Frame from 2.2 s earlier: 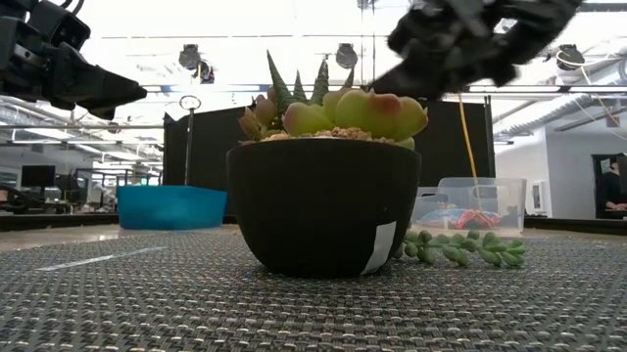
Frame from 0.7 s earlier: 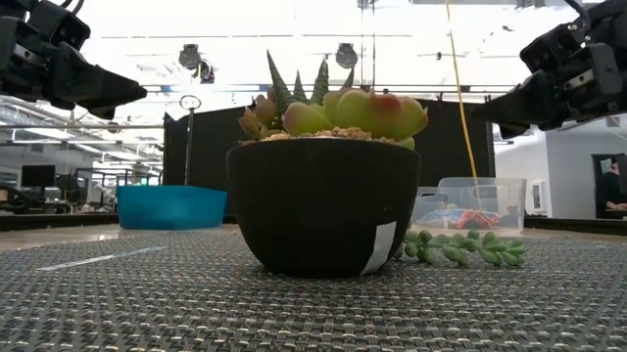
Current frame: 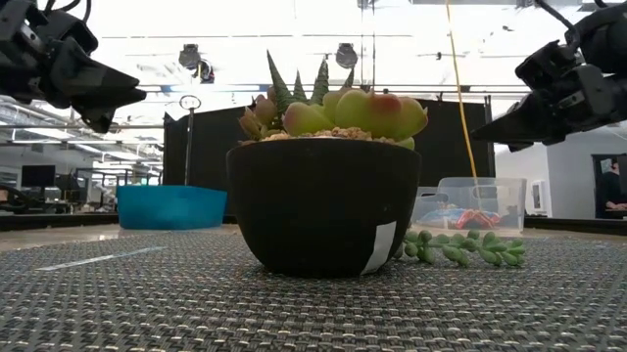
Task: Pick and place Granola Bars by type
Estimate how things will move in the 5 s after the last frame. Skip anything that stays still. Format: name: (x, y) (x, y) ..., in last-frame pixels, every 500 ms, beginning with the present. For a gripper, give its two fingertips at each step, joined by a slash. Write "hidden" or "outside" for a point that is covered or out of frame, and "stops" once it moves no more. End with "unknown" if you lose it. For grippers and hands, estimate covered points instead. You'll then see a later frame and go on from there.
robot's left gripper: (145, 93)/(138, 84) (151, 103)/(148, 93) (156, 104)/(153, 92) (185, 70)/(182, 67) (250, 87)/(249, 87) (289, 144)/(289, 144) (274, 197)/(274, 198) (282, 202)/(287, 205) (278, 221)/(284, 226) (278, 225)/(281, 227) (302, 201)/(302, 201)

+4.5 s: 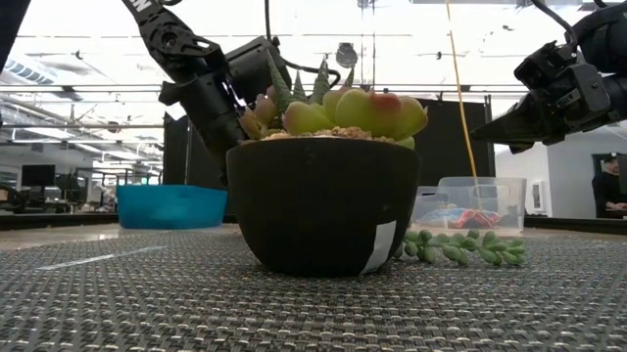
robot's left gripper: (278, 225)/(281, 227) (303, 198)/(303, 198) (289, 200)/(294, 202) (290, 209)/(297, 209) (299, 234)/(305, 236) (304, 235)/(304, 235) (310, 173)/(310, 173) (300, 185)/(304, 184) (300, 214)/(306, 215) (302, 232)/(309, 235) (304, 231)/(305, 232)

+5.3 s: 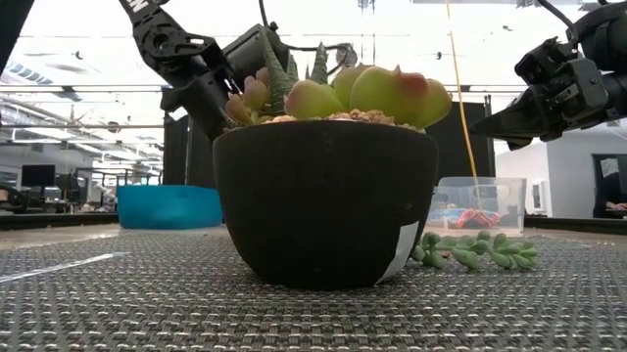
wrapped granola bar: hidden hidden (358, 27) (354, 30) (334, 53) hidden hidden hidden hidden hidden hidden
robot's left gripper: (304, 223)/(305, 224) (328, 159)/(329, 159) (331, 40)/(332, 39) (330, 46)/(330, 45) (305, 77)/(304, 76) (295, 99)/(296, 98) (288, 115)/(289, 114) (294, 138)/(295, 137) (318, 153)/(319, 152) (317, 158)/(318, 158) (316, 162)/(317, 160)

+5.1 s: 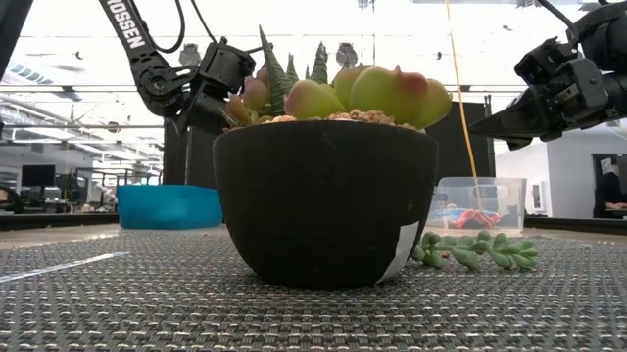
robot's left gripper: (315, 162)/(318, 160) (323, 137)/(325, 132) (286, 64)/(285, 58) (209, 79)/(204, 72) (182, 95)/(175, 90) (170, 102)/(161, 98) (164, 118)/(155, 113) (166, 120)/(157, 116) (170, 123)/(162, 120) (180, 121)/(175, 118) (162, 121)/(162, 120)
robot's right gripper: (478, 134)/(478, 134) (478, 134)/(478, 134) (478, 134)/(478, 134) (478, 134)/(478, 134) (478, 134)/(478, 134) (474, 121)/(474, 121) (489, 69)/(489, 70) (511, 55)/(511, 55) (502, 75)/(502, 76) (498, 83)/(497, 84) (498, 82)/(497, 82)

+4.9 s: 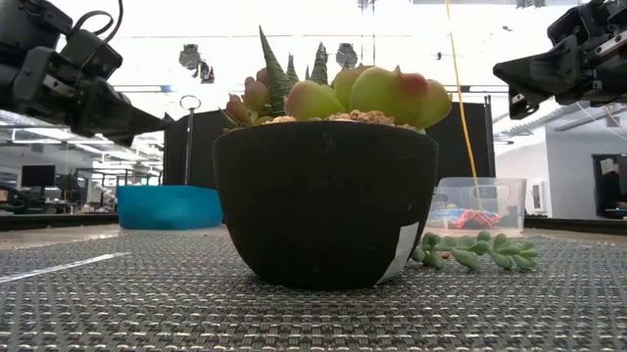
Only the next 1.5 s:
robot's left gripper: (167, 122)/(166, 121) (153, 116)/(151, 115) (150, 114)/(148, 113) (152, 110)/(150, 109)

